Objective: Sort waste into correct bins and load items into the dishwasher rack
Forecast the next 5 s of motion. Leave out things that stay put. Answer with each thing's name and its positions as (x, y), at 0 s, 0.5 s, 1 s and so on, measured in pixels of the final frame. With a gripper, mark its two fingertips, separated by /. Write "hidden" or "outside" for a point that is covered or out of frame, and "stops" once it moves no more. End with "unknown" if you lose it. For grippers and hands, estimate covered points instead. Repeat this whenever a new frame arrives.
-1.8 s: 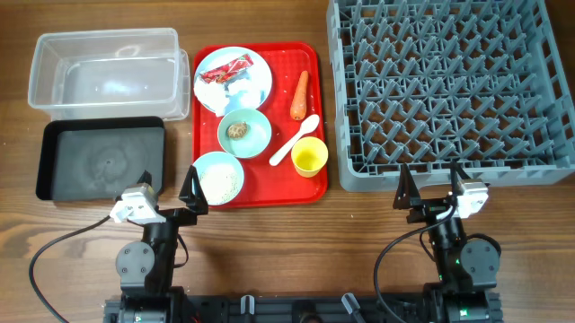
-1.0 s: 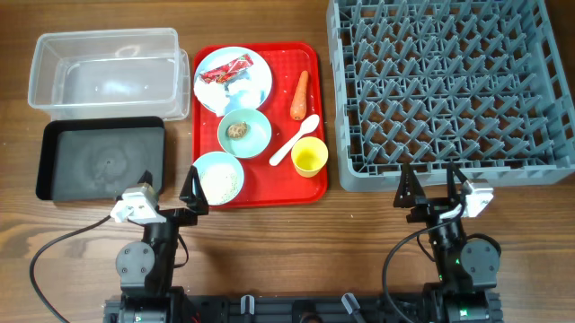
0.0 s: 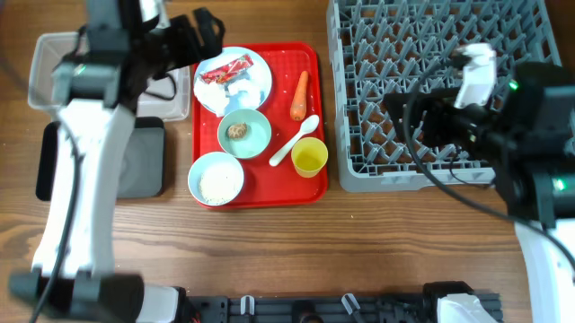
red wrapper: (226, 69) hidden hidden hidden hidden (143, 65) stops
crumpled white napkin: (225, 93) (225, 93) (225, 93) (189, 91) (154, 89) (126, 88) stops
green bowl: (244, 133) (244, 133) (244, 133) (244, 133) (244, 133) (244, 133) (244, 133) (244, 133) (227, 129) (178, 130) (126, 133)
brown food scrap: (237, 130) (237, 130) (237, 130) (237, 130) (237, 130) (237, 130) hidden hidden hidden hidden (116, 165)
robot's left gripper: (179, 41)/(224, 27) (217, 94)/(249, 67) (223, 92)/(240, 71) (233, 65)/(233, 65) (108, 69)/(116, 59) (112, 112)/(149, 82) (246, 127)/(282, 127) (274, 139)/(275, 139) (266, 133)/(266, 133) (186, 120)/(186, 120) (121, 119)/(121, 119)
robot's right gripper: (386, 98)/(430, 92) (376, 109)/(417, 109) (376, 112)/(417, 113) (376, 112)/(417, 113) (376, 112)/(417, 113) (376, 115)/(417, 115) (379, 119)/(421, 121) stops

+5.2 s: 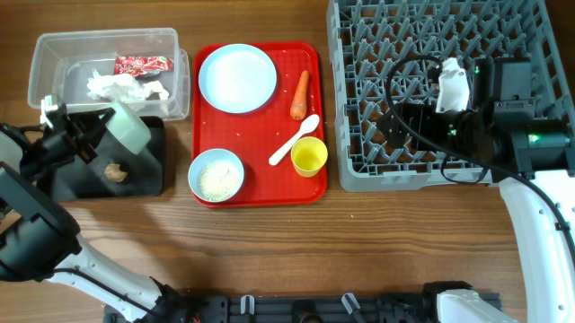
green bowl: (128, 127) (171, 76) (260, 82) (249, 133) stops
light blue bowl: (217, 176) (217, 176) (217, 176) (216, 178) (215, 180) (213, 182) (146, 132) (127, 125) (117, 114) (132, 128) (151, 143)
white rice: (218, 180) (218, 180) (218, 181) (218, 183) (217, 185) (215, 187) (144, 141) (124, 160) stops
robot's left gripper: (114, 111)/(114, 111) (163, 76)/(163, 76) (273, 89)/(273, 89) (249, 140)/(277, 141) (237, 184)/(259, 184) (241, 187)/(242, 187) (168, 118)/(168, 118) (124, 117)/(124, 117) (107, 106)/(107, 106) (97, 115)/(97, 115) (171, 141)/(171, 141)

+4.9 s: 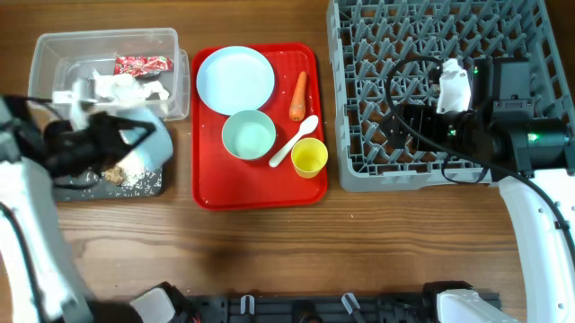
light blue bowl: (144, 139) (178, 157) (213, 176) (220, 179) stops
yellow cup: (309, 157) (309, 157) (309, 157) (309, 157) (310, 156) (292, 111) (296, 105) (291, 105) (363, 72) (423, 110) (433, 145)
robot's left gripper: (152, 127)/(152, 126) (222, 176)/(222, 176) (236, 186)/(254, 182) (273, 143)/(303, 143) (294, 158)/(294, 158) (274, 117)/(274, 117) (278, 107)/(278, 107) (277, 108)/(277, 108) (277, 109)/(278, 107) (268, 109)/(275, 105) (254, 114)/(264, 109)
robot's right gripper: (382, 124)/(425, 126) (382, 123)/(426, 125) (382, 124)/(426, 127) (382, 124)/(426, 126) (382, 123)/(426, 126) (363, 109)/(398, 106) (306, 125)/(316, 95) (307, 120)/(313, 100) (366, 83)/(376, 71) (442, 111)/(471, 118) (420, 143)/(448, 149)

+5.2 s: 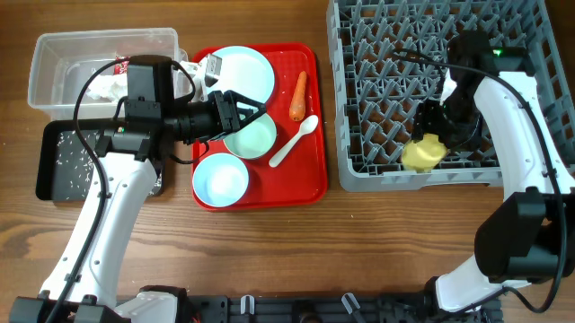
green bowl: (249, 135) (249, 135) (249, 135) (249, 135) (249, 135) (275, 115) (339, 67) (364, 51) (363, 54) stops
robot's left gripper: (254, 114)/(265, 109) (235, 121)/(251, 115) (190, 135)/(221, 125) (139, 144)/(179, 118) (135, 144)/(174, 118) stops
robot's right gripper: (417, 141)/(452, 148) (371, 99)/(406, 103) (282, 101)/(315, 102) (277, 116)/(296, 118) (271, 137)/(278, 137) (281, 134)/(281, 134) (353, 73)/(354, 73) (434, 6)/(435, 6) (399, 19)/(399, 19) (332, 50)/(366, 31) (283, 103)/(322, 76)

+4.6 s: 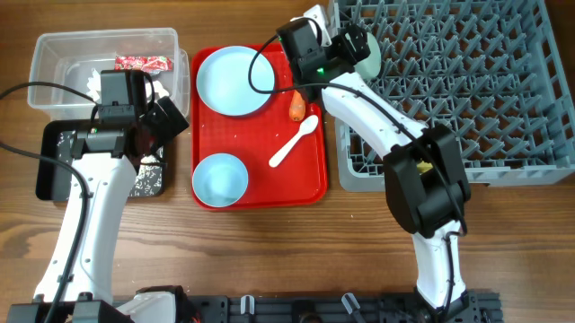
light blue bowl: (220, 179) (220, 179) (225, 176) (251, 156) (277, 137) (310, 117) (374, 90) (391, 84) hidden hidden (365, 117)
robot's right gripper: (328, 51)/(363, 32) (275, 119)/(312, 97) (251, 182)/(272, 178) (244, 186)/(256, 185) (261, 175)/(261, 175) (340, 116)/(340, 116) (419, 94)/(419, 94) (416, 75)/(416, 75) (351, 111)/(373, 88) (274, 118)/(313, 87) (250, 86)/(280, 78)

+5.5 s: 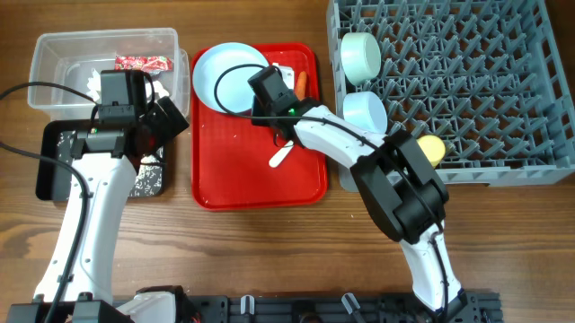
light blue plate: (231, 77) (230, 80) (237, 84) (250, 90) (335, 44) (375, 39) (399, 46) (413, 51) stops
robot's left gripper: (135, 144)/(174, 118) (135, 144)/(174, 118) (135, 144)/(174, 118) (135, 144)/(174, 118) (135, 144)/(174, 118) (135, 144)/(174, 118) (135, 144)/(174, 117) (135, 144)/(174, 118) (135, 144)/(174, 118) (134, 137)/(173, 110) (222, 101)/(266, 98)
robot's right gripper: (259, 107)/(274, 108) (258, 100)/(275, 103) (262, 92)/(275, 95) (284, 103)/(284, 103) (396, 17)/(397, 17) (470, 4)/(471, 4) (477, 13)/(477, 13) (425, 35)/(470, 23) (349, 51)/(398, 38) (340, 73)/(385, 68) (443, 71)/(498, 80)

